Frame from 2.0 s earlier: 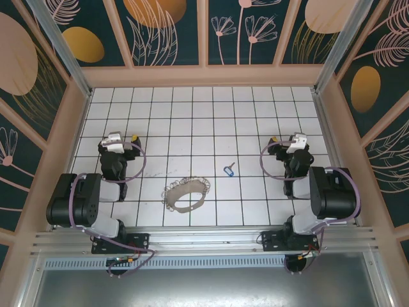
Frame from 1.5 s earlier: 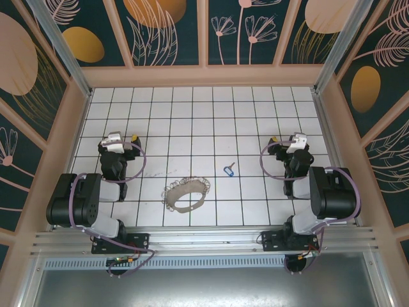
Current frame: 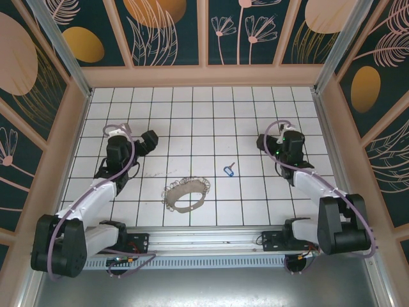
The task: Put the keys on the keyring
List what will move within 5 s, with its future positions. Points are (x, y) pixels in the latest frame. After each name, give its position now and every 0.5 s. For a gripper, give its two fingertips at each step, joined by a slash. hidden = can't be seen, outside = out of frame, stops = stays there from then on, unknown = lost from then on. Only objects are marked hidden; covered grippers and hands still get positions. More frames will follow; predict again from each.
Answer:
metal key holder plate with rings: (186, 194) (186, 194) (186, 194) (187, 193) (189, 189) (188, 183) stops
robot's left gripper: (136, 142)/(152, 133) (172, 165)/(187, 157) (193, 177)/(208, 170) (195, 178)/(210, 170) (197, 176)/(213, 169) (194, 165)/(211, 160) (190, 164)/(205, 168) (197, 177)/(204, 180) (199, 180)/(206, 182) stops
robot's right gripper: (262, 137)/(277, 141) (244, 148)/(258, 152) (245, 150)/(259, 155) (245, 149)/(259, 153) (245, 147)/(259, 152) (243, 148)/(256, 153) (243, 147)/(257, 152) (243, 151)/(257, 155) stops

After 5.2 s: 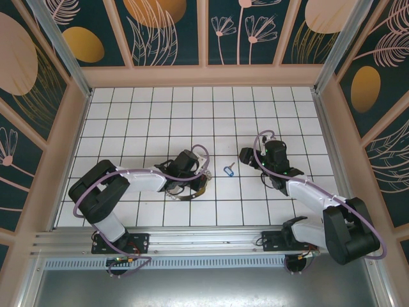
metal key holder plate with rings: (189, 183) (189, 178) (197, 166) (206, 153) (210, 149) (211, 148) (210, 149) (210, 150) (218, 151) (211, 147) (213, 139)
robot's left gripper: (205, 181)/(205, 181) (204, 171)/(204, 171) (203, 155)/(204, 155) (203, 137)/(203, 138) (208, 133)/(208, 133) (211, 132)/(211, 133) (211, 133)/(211, 133) (211, 133)/(211, 133) (213, 134)/(213, 134) (203, 120)/(213, 131) (175, 99)/(198, 110)
robot's right gripper: (243, 152)/(257, 156) (239, 151)/(252, 154) (224, 138)/(231, 137) (219, 128)/(221, 127) (212, 129)/(214, 126) (212, 129)/(214, 127) (213, 131)/(215, 128) (214, 133)/(216, 130) (215, 134)/(216, 132) (216, 133)/(216, 133) (217, 121)/(217, 121)

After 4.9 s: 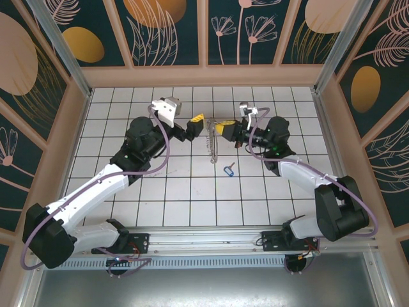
metal key holder plate with rings: (213, 141) (214, 131) (215, 121) (213, 119) (211, 119) (208, 119) (203, 118) (202, 119) (203, 119) (200, 117) (207, 130)
robot's left gripper: (179, 101)/(201, 114) (166, 95)/(189, 101) (183, 93)/(196, 100) (195, 92)/(198, 94) (200, 98)/(201, 101) (200, 101)/(201, 106) (200, 101)/(202, 106) (199, 99)/(201, 104) (200, 101)/(202, 104) stops
robot's right gripper: (217, 126)/(217, 126) (219, 106)/(219, 106) (221, 96)/(221, 96) (214, 97)/(214, 97) (210, 97)/(210, 97) (208, 98)/(208, 98) (206, 100)/(206, 100) (206, 100)/(206, 100) (203, 102)/(203, 102) (203, 102)/(203, 102) (210, 101)/(210, 98)

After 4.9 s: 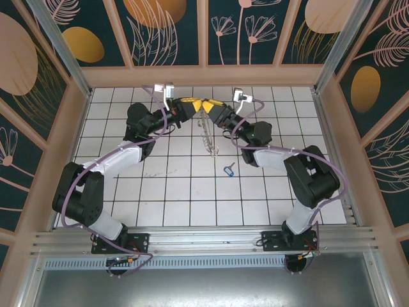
metal key holder plate with rings: (207, 129) (208, 131) (210, 134) (210, 134) (207, 130) (207, 133) (205, 132) (209, 132) (215, 122) (210, 117) (212, 124)
robot's left gripper: (200, 101)/(200, 101) (201, 101)/(201, 102) (205, 106)/(205, 106) (206, 110)/(206, 110) (206, 111)/(206, 111) (207, 112)/(207, 112) (207, 111)/(207, 112) (196, 99)/(202, 109) (195, 98)/(197, 104) (203, 103)/(203, 107) (204, 103)/(205, 106)
robot's right gripper: (205, 102)/(205, 100) (219, 96)/(222, 92) (218, 110)/(220, 105) (213, 113)/(215, 110) (211, 113)/(212, 110) (210, 112)/(210, 111) (210, 112)/(210, 112) (214, 109)/(214, 109) (219, 100)/(219, 100) (213, 100)/(213, 100) (213, 99)/(213, 99)

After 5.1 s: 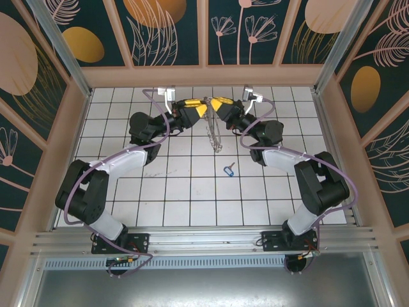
metal key holder plate with rings: (213, 126) (209, 122) (209, 125) (213, 121) (217, 123) (218, 129) (218, 132) (217, 136) (216, 124) (220, 122) (215, 124)
robot's left gripper: (205, 103)/(205, 106) (206, 99)/(207, 103) (207, 100)/(207, 100) (210, 103)/(210, 103) (214, 103)/(214, 103) (216, 111)/(216, 111) (216, 112)/(216, 112) (215, 110)/(215, 110) (199, 95)/(207, 103) (201, 94)/(203, 98) (208, 101)/(208, 104)
robot's right gripper: (213, 99)/(213, 99) (213, 100)/(213, 100) (212, 100)/(212, 100) (222, 98)/(226, 92) (224, 113)/(227, 107) (221, 116)/(223, 111) (219, 113)/(220, 110) (218, 111)/(218, 111) (222, 107)/(222, 107) (226, 99)/(226, 99) (220, 100)/(220, 100)

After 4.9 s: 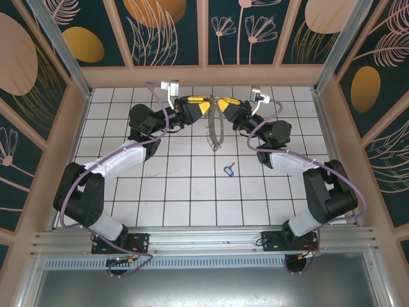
metal key holder plate with rings: (215, 124) (214, 125) (213, 125) (212, 125) (215, 128) (219, 130) (219, 136) (219, 131) (218, 129) (221, 124) (219, 122)
robot's left gripper: (208, 101)/(208, 104) (210, 102)/(211, 105) (211, 101)/(211, 103) (213, 101)/(213, 102) (218, 105)/(218, 105) (219, 111)/(219, 111) (219, 113)/(219, 113) (219, 112)/(219, 112) (214, 104)/(217, 111) (203, 92)/(205, 96) (211, 96)/(211, 101)
robot's right gripper: (220, 100)/(220, 100) (217, 100)/(217, 100) (216, 100)/(216, 100) (217, 102)/(218, 96) (230, 102)/(233, 97) (228, 113)/(230, 107) (226, 113)/(227, 108) (222, 113)/(223, 112) (224, 110)/(224, 110) (229, 102)/(229, 102) (223, 100)/(223, 100)

